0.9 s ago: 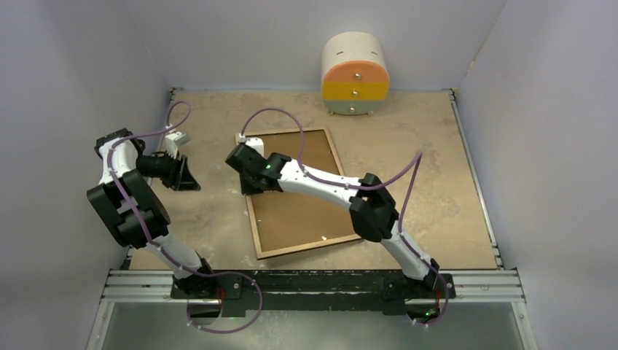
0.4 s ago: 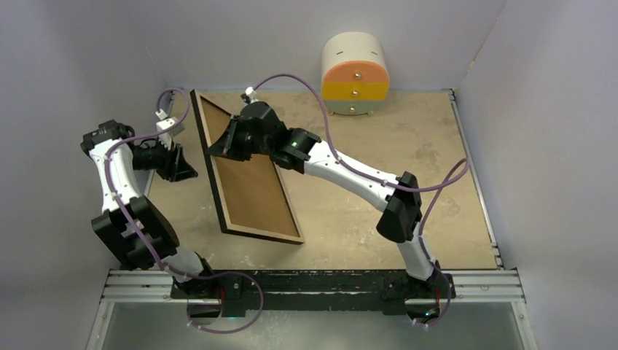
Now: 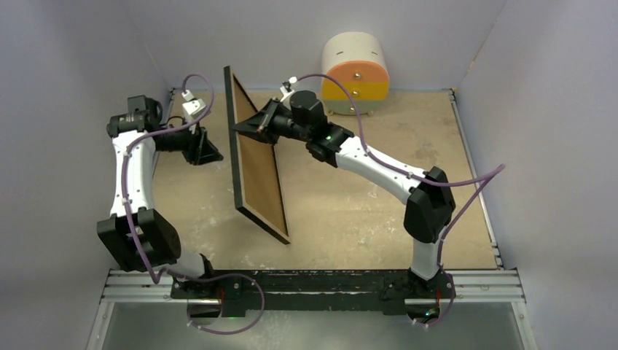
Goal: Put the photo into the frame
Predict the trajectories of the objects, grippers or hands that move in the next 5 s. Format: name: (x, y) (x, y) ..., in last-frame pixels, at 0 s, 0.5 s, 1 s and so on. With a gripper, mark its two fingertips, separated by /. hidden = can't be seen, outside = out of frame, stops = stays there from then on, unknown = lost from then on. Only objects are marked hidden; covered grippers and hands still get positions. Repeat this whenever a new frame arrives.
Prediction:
black picture frame with photo: (256, 161) (273, 155) (290, 154) (303, 155) (306, 167) (297, 176) (288, 185) (289, 187) (294, 189) stops
robot's left gripper: (220, 150)/(224, 156) (262, 131)/(265, 138) (271, 134)/(274, 140) (242, 150)/(245, 154) (233, 179)/(238, 184) (229, 184)/(234, 190) (230, 184)/(235, 190) (228, 192)/(233, 198) (236, 201)/(240, 208) (228, 180)/(238, 193) (215, 161)/(236, 170)
robot's right gripper: (237, 128)/(237, 128) (266, 109)/(276, 122) (281, 107)/(295, 115) (304, 122)/(316, 124) (331, 159)/(341, 161) (325, 185)/(334, 188) (319, 187)/(329, 192) (317, 188)/(332, 194) (321, 184)/(342, 190) (337, 180)/(362, 185) (393, 178)/(419, 187)

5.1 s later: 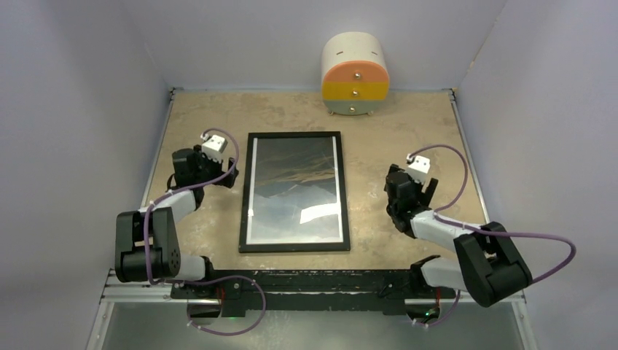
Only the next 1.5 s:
robot's right gripper: (400, 178)/(426, 188) (411, 166)/(436, 179) (398, 159)/(425, 166) (402, 157)/(428, 164)

